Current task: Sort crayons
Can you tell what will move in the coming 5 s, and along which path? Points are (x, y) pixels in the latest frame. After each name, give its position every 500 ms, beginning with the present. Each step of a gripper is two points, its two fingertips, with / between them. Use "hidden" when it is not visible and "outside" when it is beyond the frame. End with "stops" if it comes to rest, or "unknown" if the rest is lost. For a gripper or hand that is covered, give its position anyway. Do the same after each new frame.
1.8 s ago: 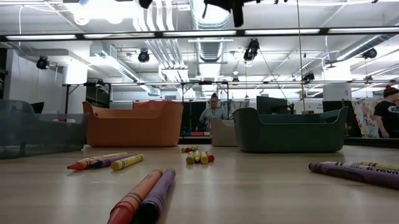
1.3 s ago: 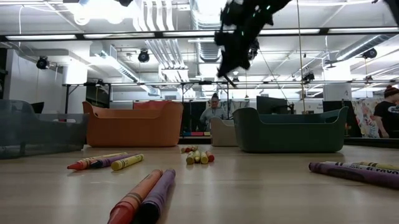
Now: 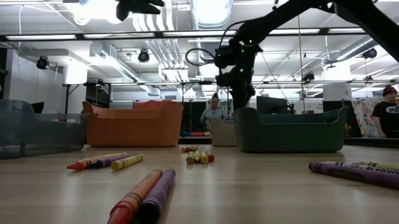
yellow-orange crayon: (104, 158) (104, 158) (104, 158) (104, 158) (104, 158) (104, 158) (103, 158) (102, 158) (101, 154) (100, 135) (138, 70)
robot's left gripper: (160, 12)/(163, 6) (154, 26)/(158, 18) (141, 38)/(147, 27) (117, 51)/(127, 40) (95, 93)/(108, 87) (94, 127)/(107, 125) (98, 147)/(111, 147) (95, 160)/(108, 162) (100, 161)/(105, 161) (108, 135)/(108, 135) (143, 71)/(143, 71)
robot's right gripper: (237, 112)/(239, 112) (232, 77)/(235, 79) (232, 45)/(234, 48) (238, 19)/(239, 24) (241, 18)/(242, 22) (241, 21)/(243, 25) (241, 21)/(243, 25) (241, 21)/(243, 25) (241, 21)/(243, 25) (242, 21)/(242, 25) (241, 24)/(242, 28)

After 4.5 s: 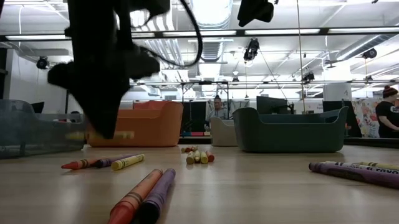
yellow-orange crayon: (100, 135) (138, 70) (143, 61) (138, 93) hidden hidden hidden hidden hidden hidden hidden
robot's left gripper: (108, 135)/(108, 135) (143, 71)/(143, 71) (145, 62)/(145, 62) (138, 93)/(138, 93) (135, 119)/(135, 119) (136, 117)/(138, 117) (148, 78)/(150, 76) (138, 38)/(140, 34) outside outside outside
robot's right gripper: (242, 21)/(242, 25) (241, 24)/(242, 28) (226, 35)/(228, 37) (221, 43)/(224, 45) (222, 57)/(224, 59) (221, 57)/(224, 59) (224, 52)/(227, 55) (226, 34)/(228, 38) (226, 18)/(228, 23) stops

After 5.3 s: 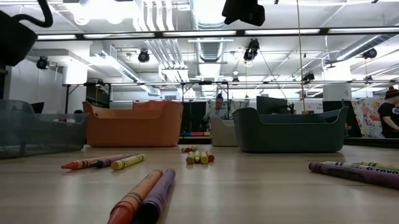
white crayon: hidden hidden hidden hidden (29, 19) (36, 60) (45, 111) (45, 111) (51, 143) (52, 147) (52, 147)
robot's left gripper: outside outside outside outside (15, 16)/(15, 16) (55, 75)/(55, 75) (47, 110)/(47, 110) (45, 112)/(47, 111) (66, 90)/(74, 88) (120, 45)/(124, 43) (143, 17)/(144, 13)
robot's right gripper: (227, 17)/(228, 22) (227, 17)/(228, 22) (227, 17)/(228, 22) (227, 17)/(228, 22) (227, 17)/(228, 22) (228, 18)/(230, 23) (228, 19)/(229, 24) (228, 20)/(229, 25) (229, 14)/(231, 20) outside outside

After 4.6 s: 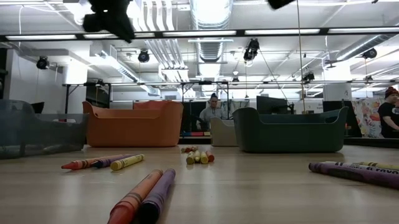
purple crayon: (360, 175) (360, 175) (361, 175) (364, 176) (367, 177) (365, 174) (363, 171) (363, 171) (358, 170) (354, 169) (240, 66)
white crayon: (365, 170) (365, 170) (368, 170) (381, 168) (394, 166) (397, 166) (397, 166) (397, 166) (397, 166) hidden hidden
robot's left gripper: (132, 41)/(135, 38) (144, 14)/(144, 10) outside outside outside outside (134, 4)/outside (133, 2)/outside stops
robot's right gripper: outside outside (319, 109)/(332, 111) (322, 163)/(335, 161) (330, 155)/(343, 153) (323, 187)/(336, 183) (309, 125)/(308, 127) (344, 134)/(328, 136) (350, 175)/(334, 173) (325, 176)/(322, 175) (227, 63)/(227, 64)

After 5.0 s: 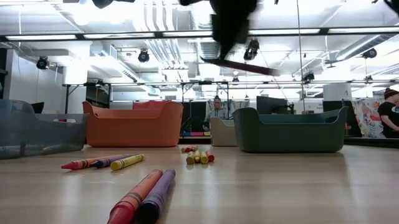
purple crayon: (240, 66) (224, 79) hidden hidden hidden hidden hidden hidden hidden hidden hidden
robot's left gripper: (134, 0)/outside (137, 1)/outside (148, 15)/(150, 10) (157, 25)/(160, 19) (164, 44)/(168, 39) (168, 76)/(174, 72) (176, 101)/(183, 98) (178, 126)/(189, 123) (178, 125)/(189, 122) (177, 138)/(188, 136) (176, 146)/(187, 144)
robot's right gripper: (227, 63)/(227, 64) (216, 75)/(216, 75) (246, 106)/(246, 106) (248, 116)/(249, 116) (244, 98)/(246, 99) (245, 50)/(246, 52) (247, 27)/(248, 29) (248, 37)/(249, 39) stops

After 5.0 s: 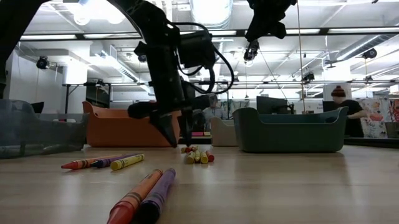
yellow-orange crayon: (186, 149) (177, 149) (168, 135) (148, 105) (127, 106) (126, 115) (132, 108) hidden hidden hidden hidden
pale yellow crayon: (194, 149) (204, 149) (213, 148) stops
robot's left gripper: (176, 146)/(187, 144) (168, 148)/(178, 148) (163, 149)/(164, 149) (149, 78)/(149, 78) (127, 106)/(127, 106) (124, 114)/(126, 115) (128, 106)/(132, 107) (148, 72)/(152, 71) (148, 53)/(151, 52) stops
robot's right gripper: (247, 38)/(249, 40) (247, 38)/(248, 40) (247, 38)/(248, 40) (247, 38)/(248, 40) (247, 39)/(249, 41) (247, 39)/(249, 41) (246, 24)/(248, 28) outside outside outside outside

